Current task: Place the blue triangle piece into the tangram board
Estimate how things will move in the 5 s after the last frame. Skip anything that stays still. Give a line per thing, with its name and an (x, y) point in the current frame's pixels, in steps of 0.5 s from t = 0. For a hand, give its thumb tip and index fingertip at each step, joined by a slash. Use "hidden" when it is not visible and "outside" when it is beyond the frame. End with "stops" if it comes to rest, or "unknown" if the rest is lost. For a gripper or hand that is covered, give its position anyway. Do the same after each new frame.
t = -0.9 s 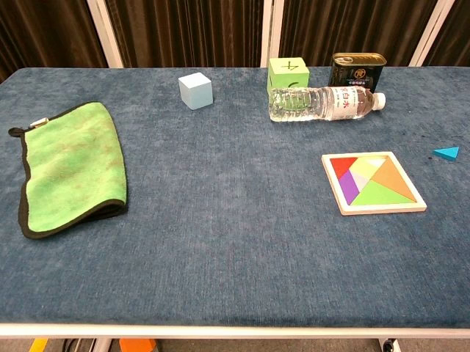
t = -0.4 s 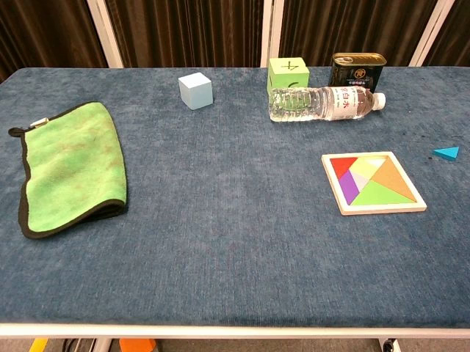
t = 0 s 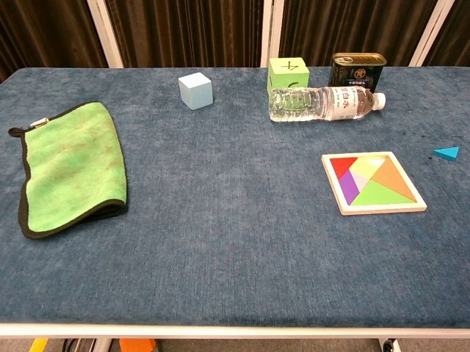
blue triangle piece: (447, 153) (447, 153) (447, 153) (447, 153) (447, 153) (449, 155) (447, 147) (415, 142) (384, 154) (375, 159) (375, 159)
robot hand: outside (469, 164)/(462, 106) (465, 167)/(444, 122) (461, 167)/(436, 137) (458, 165)/(442, 147) (456, 164)/(446, 148) (453, 155)/(445, 139) (423, 150)/(412, 133) (392, 161)/(381, 146) (383, 165)/(372, 151) (383, 166)/(372, 152)

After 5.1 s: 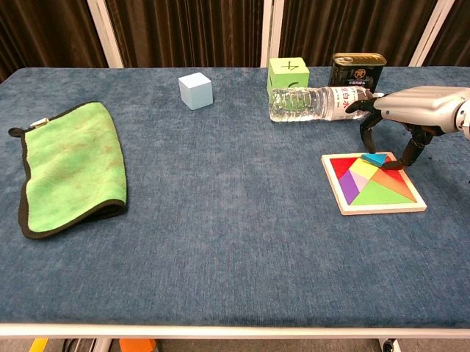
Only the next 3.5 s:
robot hand: (383, 166)/(372, 152) (384, 157)/(368, 142) (375, 143)/(363, 145) (372, 137)/(364, 154) (375, 139)/(367, 158) (402, 123)/(383, 137) (438, 98)/(408, 103) outside

